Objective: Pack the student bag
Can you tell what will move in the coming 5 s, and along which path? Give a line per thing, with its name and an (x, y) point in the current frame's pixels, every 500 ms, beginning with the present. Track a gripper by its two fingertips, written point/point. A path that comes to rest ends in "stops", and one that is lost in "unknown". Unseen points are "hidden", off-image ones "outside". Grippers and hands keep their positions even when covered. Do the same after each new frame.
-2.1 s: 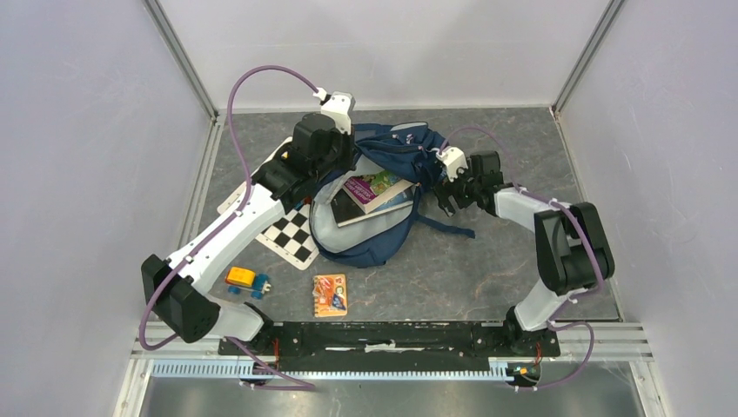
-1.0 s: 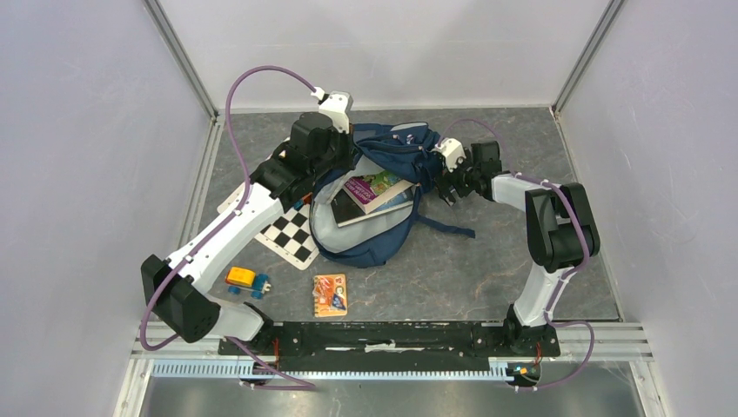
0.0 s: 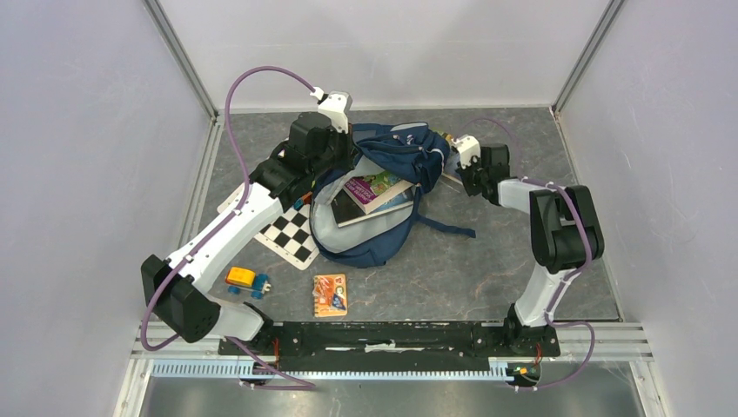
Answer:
Animal Farm paperback book: (444, 160) (467, 177) (484, 191) (490, 192) (488, 193) (485, 195) (486, 194) stops
robot's left gripper: (355, 147)/(355, 147) (356, 147)/(356, 147) (360, 148)/(364, 149) (393, 172)/(423, 187) (446, 208)/(473, 217) (460, 213)/(487, 218) (455, 213)/(482, 215) (461, 210)/(483, 209) (463, 206)/(477, 205) (470, 200)/(481, 199) (478, 198)/(478, 198)
robot's right gripper: (467, 183)/(467, 183) (482, 209)/(482, 209) (469, 231)/(484, 228) (504, 191)/(534, 193) (499, 197)/(524, 201) (494, 218)/(515, 222) (497, 206)/(519, 211) (495, 208)/(509, 212) stops

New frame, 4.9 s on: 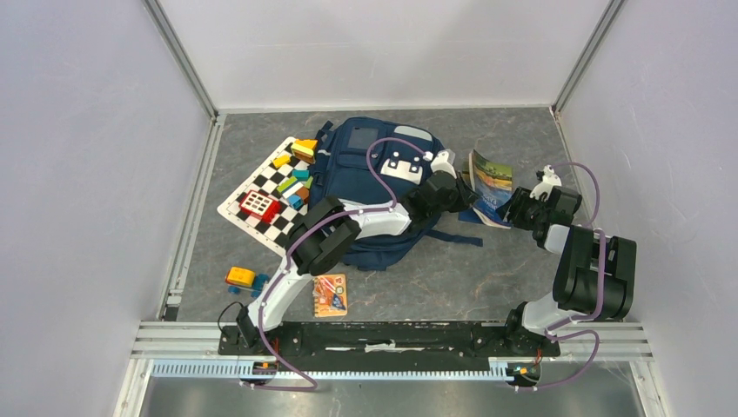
Animal Farm paperback book: (489, 189) (490, 195) (456, 213) (422, 232) (394, 232) (390, 229) (392, 227) (401, 211) (424, 180) (449, 174) (458, 185)
robot's left gripper: (478, 198)/(479, 198) (477, 202)/(477, 202) (476, 156)/(476, 156) (415, 183)/(415, 183) (386, 178)/(386, 178) (379, 182)/(379, 182) (376, 184)/(376, 184) (356, 181)/(383, 180) (362, 189)/(387, 208) (374, 228)/(388, 257) (376, 233)/(380, 240)
robot's right gripper: (496, 210)/(509, 213) (489, 214)/(511, 220) (502, 182)/(527, 186) (484, 199)/(504, 196) (427, 240)/(445, 216) (392, 262)/(410, 234) (388, 258)/(403, 232) (409, 228)/(410, 228) (451, 203)/(451, 202) (458, 203)/(459, 203) (468, 212)/(468, 212)

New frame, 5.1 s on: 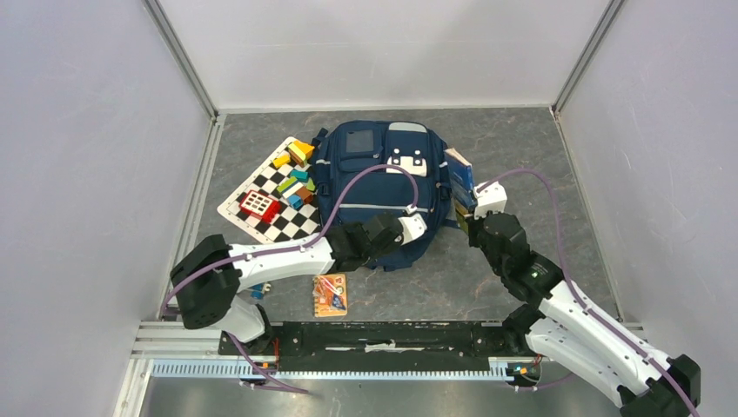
Animal Farm paperback book: (459, 188) (445, 212) (419, 236) (402, 211) (406, 201) (396, 198) (385, 194) hidden hidden hidden hidden
robot's left gripper: (378, 234)/(379, 236) (382, 177)/(382, 177) (386, 159)/(386, 159) (387, 162)/(387, 162) (388, 164)/(388, 164) (390, 167)/(390, 167) (390, 166)/(390, 166) (389, 165)/(389, 165) (379, 187)/(389, 195) (325, 206)/(354, 210) (316, 227)/(342, 219)
robot's right gripper: (470, 215)/(470, 215) (461, 233)/(461, 232) (431, 262)/(431, 262) (425, 218)/(425, 217) (425, 196)/(426, 195) (405, 198)/(405, 198) (389, 195)/(395, 174) (387, 215)/(403, 187) (422, 207)/(447, 183) (433, 216)/(457, 211) (422, 236)/(441, 237)

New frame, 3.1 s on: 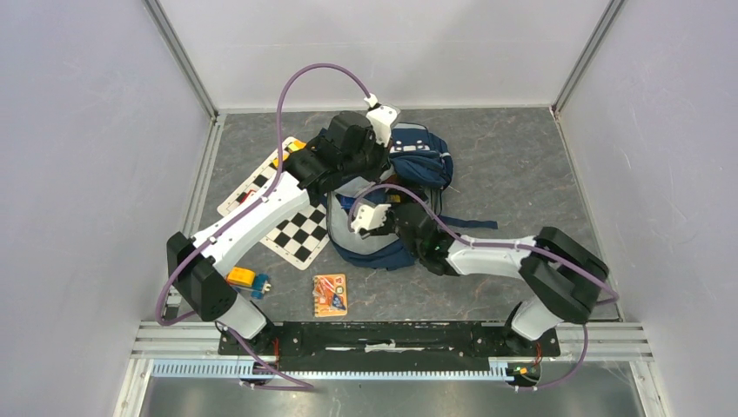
navy blue backpack: (385, 194) (387, 192) (388, 190) (389, 188) (391, 187) (392, 185) (393, 183) (395, 182) (396, 180) stops
robot's left gripper: (390, 165)/(390, 165) (388, 166)/(388, 166) (363, 197)/(387, 216) (312, 225)/(340, 221) (327, 228)/(346, 222) (382, 247)/(385, 247) (384, 234)/(409, 238) (335, 201)/(364, 203) (328, 198)/(357, 205) stops
robot's right gripper: (391, 204)/(401, 179) (392, 223)/(411, 192) (441, 195)/(468, 180) (426, 232)/(447, 229) (429, 231)/(433, 231) (462, 193)/(462, 193) (477, 172)/(499, 175) (449, 223)/(466, 226) (437, 231)/(454, 237) (436, 220)/(447, 229) (439, 227)/(456, 243)

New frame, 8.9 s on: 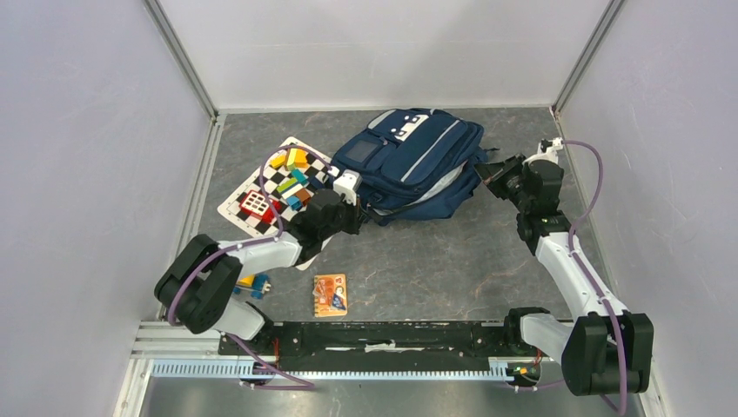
navy blue backpack: (409, 164) (410, 165) (410, 166) (411, 168) (411, 169) (412, 169) (413, 177) (416, 186) (419, 191) (421, 196) (422, 197)
robot's left gripper: (368, 214)/(368, 214) (377, 229)/(377, 229) (350, 220)/(367, 225) (358, 212)/(372, 217) (371, 215)/(371, 215) (372, 218)/(372, 218) (387, 235)/(387, 235) (406, 243)/(406, 243) (429, 257)/(429, 257) (449, 265)/(452, 266) (410, 263)/(436, 269)
robot's right gripper: (479, 165)/(479, 165) (479, 181)/(479, 181) (480, 182)/(480, 182) (479, 181)/(479, 181) (478, 181)/(478, 181) (480, 182)/(480, 182) (482, 189)/(482, 189) (488, 199)/(488, 199) (492, 205)/(492, 205) (499, 205)/(499, 205) (493, 210)/(521, 215)

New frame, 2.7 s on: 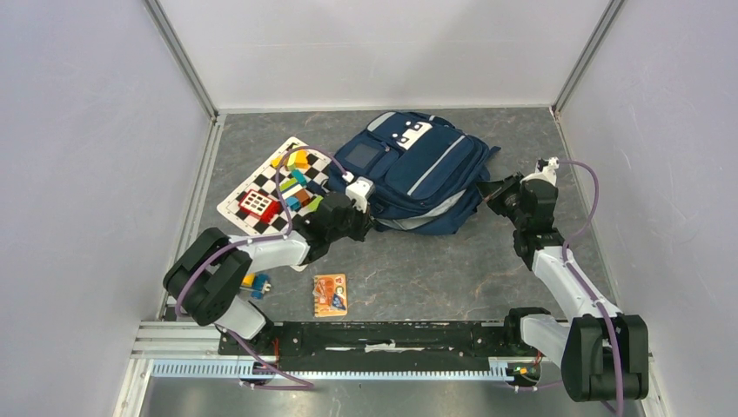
navy blue backpack: (412, 172) (415, 181) (417, 187) (420, 195) (422, 197) (422, 197) (422, 197) (425, 195) (426, 195) (426, 191) (427, 181)
robot's left gripper: (374, 223)/(374, 223) (391, 239)/(391, 239) (413, 248)/(413, 248) (441, 262)/(441, 262) (442, 266)/(460, 272) (388, 260)/(415, 262) (369, 245)/(394, 238) (379, 230)/(381, 230) (379, 229)/(380, 229) (375, 222)/(376, 222) (368, 191)/(369, 191)
robot's right gripper: (480, 184)/(480, 184) (485, 194)/(485, 194) (489, 201)/(489, 201) (495, 204)/(495, 204) (499, 206)/(501, 207) (481, 222)/(509, 224) (446, 252)/(465, 248) (432, 266)/(446, 263) (433, 268)/(444, 268) (438, 266)/(438, 266) (442, 265)/(442, 265)

